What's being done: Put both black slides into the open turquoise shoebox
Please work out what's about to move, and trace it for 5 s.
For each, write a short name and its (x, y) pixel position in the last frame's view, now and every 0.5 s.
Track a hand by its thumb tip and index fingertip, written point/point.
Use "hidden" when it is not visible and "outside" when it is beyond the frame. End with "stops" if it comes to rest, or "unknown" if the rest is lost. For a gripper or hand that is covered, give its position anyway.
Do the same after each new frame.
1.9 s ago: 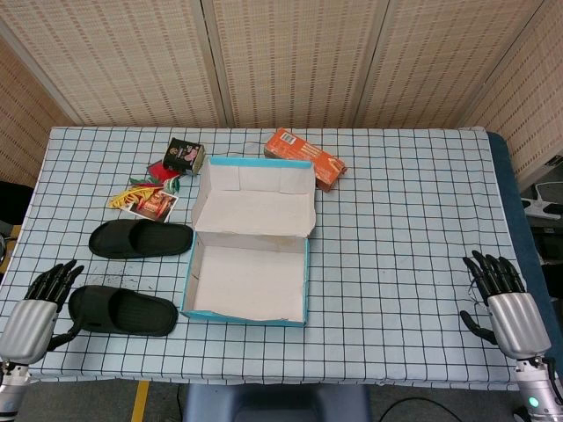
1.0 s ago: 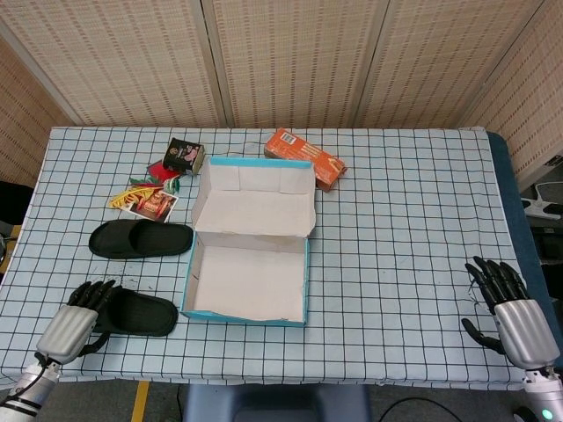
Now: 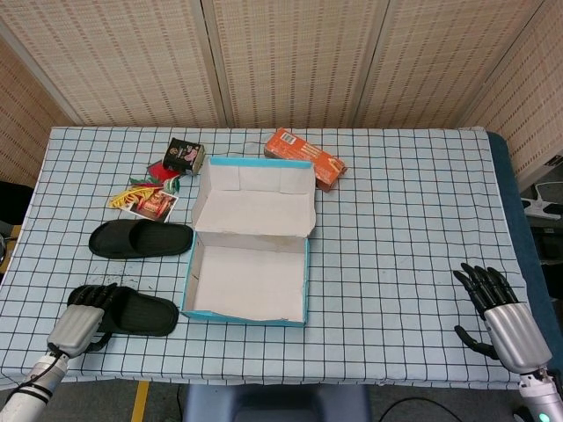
black slide sandal: (123, 311) (119, 310) (116, 308) (110, 299) (103, 274) (166, 262) (244, 263) (266, 263) (256, 261) (243, 258) (237, 265)
turquoise shoebox: (251, 241) (250, 241) (250, 241) (250, 241) (250, 241) (250, 241) (250, 241) (250, 241) (249, 240) (245, 237) (237, 236)
left robot hand: (112, 331)/(121, 289) (108, 330)/(119, 288) (105, 328)/(116, 287) (99, 320)/(108, 282) (93, 298)/(94, 259) (150, 286)/(156, 246) (221, 285)/(234, 245) (247, 283)/(262, 245) (241, 280)/(258, 244) (230, 277)/(247, 242) (229, 283)/(245, 251)
right robot hand: (456, 328)/(454, 272) (454, 330)/(451, 274) (452, 331)/(448, 276) (451, 332)/(446, 277) (449, 332)/(444, 277) (447, 332)/(441, 278) (446, 332)/(441, 278) (448, 332)/(442, 277) (447, 334)/(439, 279) (445, 336)/(437, 281) (444, 337)/(435, 281)

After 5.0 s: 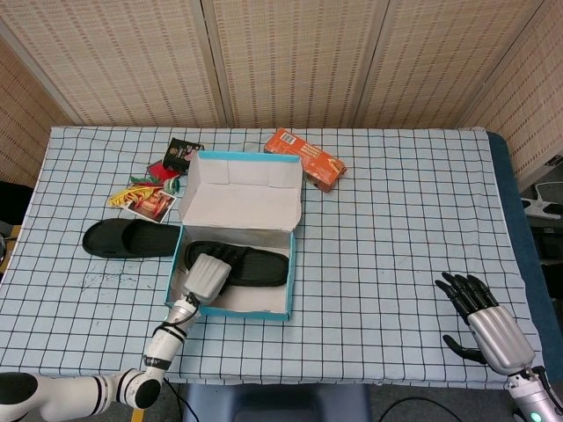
black slide sandal: (237, 265) (251, 274) (259, 280) stops
black slide sandal: (134, 238) (134, 238) (134, 238) (134, 238) (134, 238) (134, 238) (134, 238) (133, 237) (131, 231) (128, 222) (118, 200)
turquoise shoebox: (237, 236) (251, 244) (259, 251) stops
picture postcard: (149, 204) (149, 204) (149, 204) (149, 204) (149, 204) (149, 204) (149, 204) (147, 202) (137, 198) stops
left robot hand: (229, 283)/(245, 251) (238, 292)/(256, 258) (244, 304)/(271, 255) (202, 276)/(227, 218) (145, 257)/(154, 213) (127, 258)/(135, 217) (129, 258)/(135, 220) (128, 257)/(135, 222) (123, 252)/(127, 219) (122, 242)/(124, 208) (113, 224)/(111, 190)

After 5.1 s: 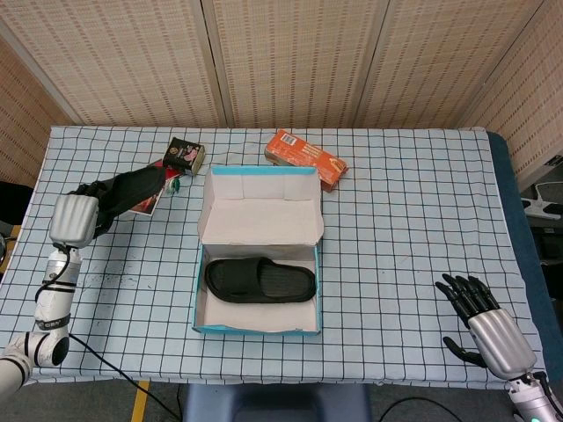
black slide sandal: (259, 280) (259, 280) (259, 280) (259, 280) (258, 280) (255, 284) (256, 288) (245, 281) (238, 280) (240, 287) (240, 287)
black slide sandal: (116, 195) (187, 237) (234, 272) (247, 296) (241, 311) (249, 319) (253, 323) (250, 320) stops
turquoise shoebox: (259, 251) (259, 251) (259, 251) (259, 251) (257, 251) (253, 255) (253, 258) (238, 257) (227, 257) (231, 262) (230, 263)
left robot hand: (111, 221)/(107, 186) (172, 261)/(177, 227) (211, 294)/(221, 261) (226, 315)/(241, 282) (229, 325)/(249, 294) (236, 335)/(259, 307) (236, 331)/(261, 301) (234, 328)/(257, 298) (231, 327)/(257, 293) (231, 324)/(267, 282) (234, 321)/(261, 280)

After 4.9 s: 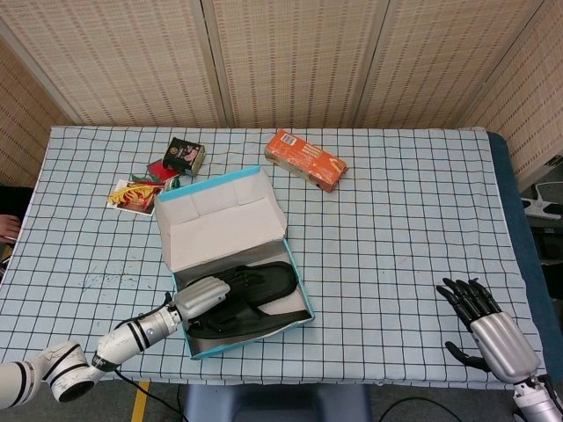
black slide sandal: (241, 288) (238, 287) (234, 287) (240, 295) (243, 302) stops
black slide sandal: (249, 323) (246, 320) (244, 323) (249, 330) (253, 340) stops
turquoise shoebox: (231, 263) (226, 263) (216, 265) (223, 273) (229, 279) stops
left robot hand: (234, 323)/(263, 280) (232, 316)/(255, 283) (228, 327)/(253, 291) (235, 333)/(260, 295) (239, 342)/(266, 304) (240, 343)/(267, 305) (241, 338)/(266, 299) (241, 335)/(266, 297) (245, 334)/(266, 295) (221, 333)/(255, 282) (178, 320)/(210, 260)
right robot hand: (446, 343)/(437, 288) (447, 342)/(437, 287) (447, 342)/(438, 287) (447, 342)/(439, 287) (448, 342)/(440, 286) (425, 345)/(409, 293) (376, 353)/(347, 311) (336, 359)/(298, 324) (330, 354)/(291, 319) (328, 351)/(290, 316) (361, 339)/(334, 297)

